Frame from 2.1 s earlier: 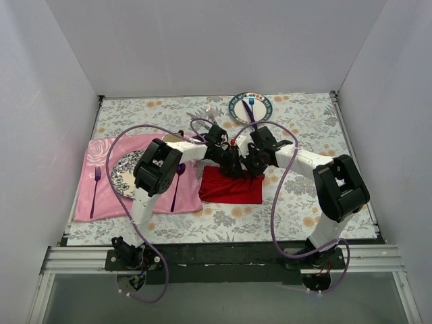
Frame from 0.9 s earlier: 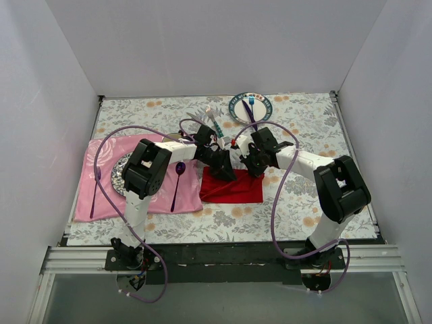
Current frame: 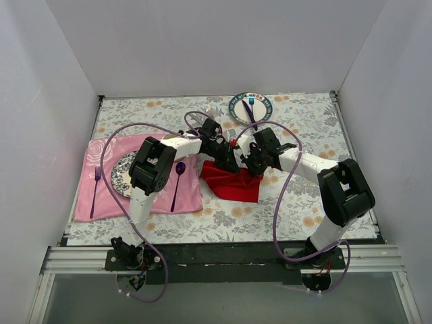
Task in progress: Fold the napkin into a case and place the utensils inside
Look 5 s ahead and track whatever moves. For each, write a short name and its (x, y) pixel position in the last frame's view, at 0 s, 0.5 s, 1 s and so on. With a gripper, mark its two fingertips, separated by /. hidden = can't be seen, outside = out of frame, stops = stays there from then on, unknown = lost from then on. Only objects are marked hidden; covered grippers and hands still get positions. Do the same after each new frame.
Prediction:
robot's left gripper: (239, 173)/(240, 172) (239, 176)/(239, 175) (239, 176)/(239, 175) (238, 176)/(239, 176) (236, 177)/(241, 175) (211, 156)/(216, 161) (236, 203)/(235, 212) (233, 203)/(231, 210) (237, 192)/(237, 193) (231, 172)/(232, 173) (227, 172)/(227, 172)
robot's right gripper: (250, 171)/(250, 171) (247, 167)/(254, 159) (246, 167)/(251, 159) (256, 176)/(257, 174) stops

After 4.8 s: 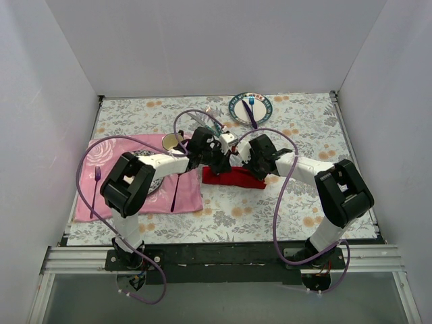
robot's left gripper: (231, 169)/(231, 170) (226, 174)/(226, 175) (227, 173)/(228, 173) (227, 173)/(228, 173) (227, 173)/(228, 173) (227, 173)/(228, 173) (227, 173)/(228, 173) (226, 172)/(229, 173) (223, 159)/(228, 160) (233, 165)/(235, 166) (235, 177)/(236, 177)
robot's right gripper: (256, 174)/(256, 174) (256, 174)/(256, 174) (252, 169)/(257, 163) (252, 174)/(253, 170) (249, 178)/(252, 171) (251, 175)/(251, 175) (250, 171)/(250, 171) (249, 171)/(249, 171) (248, 170)/(248, 170) (248, 170)/(248, 170) (249, 175)/(249, 175)

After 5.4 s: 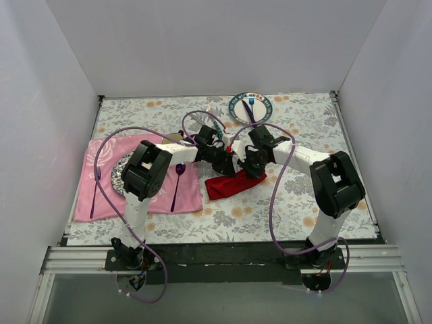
robot's left gripper: (235, 177)/(236, 177) (234, 177)/(236, 178) (234, 177)/(235, 178) (232, 175)/(236, 175) (232, 170)/(239, 171) (234, 171)/(239, 172) (232, 171)/(239, 172) (230, 171)/(237, 172) (228, 171)/(236, 173) (224, 178)/(233, 181) (226, 179)/(231, 182)
robot's right gripper: (248, 177)/(248, 177) (247, 175)/(247, 175) (245, 172)/(245, 172) stops

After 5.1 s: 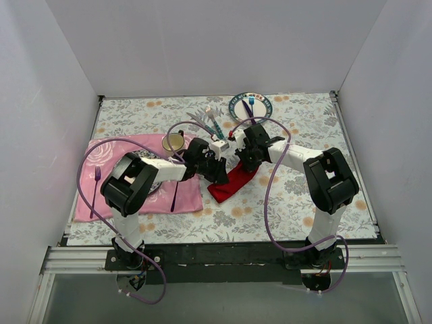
robot's left gripper: (226, 180)/(229, 182) (226, 181)/(227, 182) (226, 181)/(227, 182) (226, 181)/(228, 182) (227, 181)/(228, 182) (227, 181)/(228, 182) (227, 181)/(228, 182) (227, 181)/(228, 182) (220, 178)/(225, 181) (225, 169)/(234, 174) (235, 172)/(241, 176)
robot's right gripper: (245, 169)/(245, 169) (242, 170)/(245, 166) (251, 159)/(256, 151) (250, 162)/(255, 153) (255, 155)/(261, 144) (252, 161)/(256, 147) (252, 167)/(254, 156) (254, 164)/(254, 164) (255, 167)/(255, 167) (257, 169)/(257, 169) (257, 170)/(257, 170)

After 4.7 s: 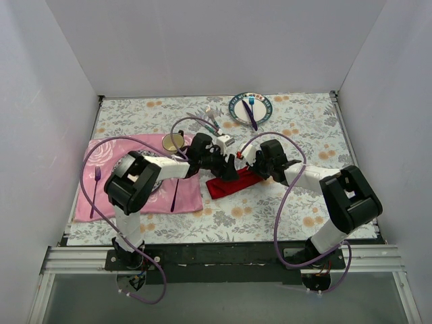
robot's right gripper: (257, 169)/(257, 169) (257, 170)/(257, 170) (256, 168)/(261, 161) (257, 171)/(262, 163) (257, 166)/(260, 162) (258, 171)/(259, 169) (257, 161)/(264, 152) (250, 168)/(260, 153) (255, 170)/(259, 162) (256, 171)/(260, 164) (257, 172)/(257, 172)

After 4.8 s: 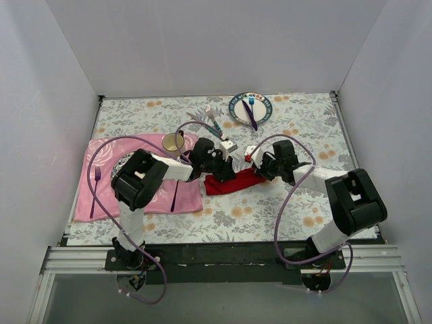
robot's left gripper: (235, 177)/(236, 178) (229, 178)/(232, 180) (231, 169)/(236, 170) (236, 169)/(242, 174) (242, 171)/(248, 179) (244, 173)/(248, 182) (245, 177)/(245, 179) stops
robot's right gripper: (258, 171)/(258, 171) (260, 175)/(260, 175) (266, 176)/(266, 176) (267, 177)/(267, 177) (266, 177)/(266, 177) (264, 173)/(264, 173) (263, 171)/(263, 171) (258, 172)/(260, 164) (260, 164)/(265, 156) (258, 171)/(258, 171) (259, 178)/(259, 178)

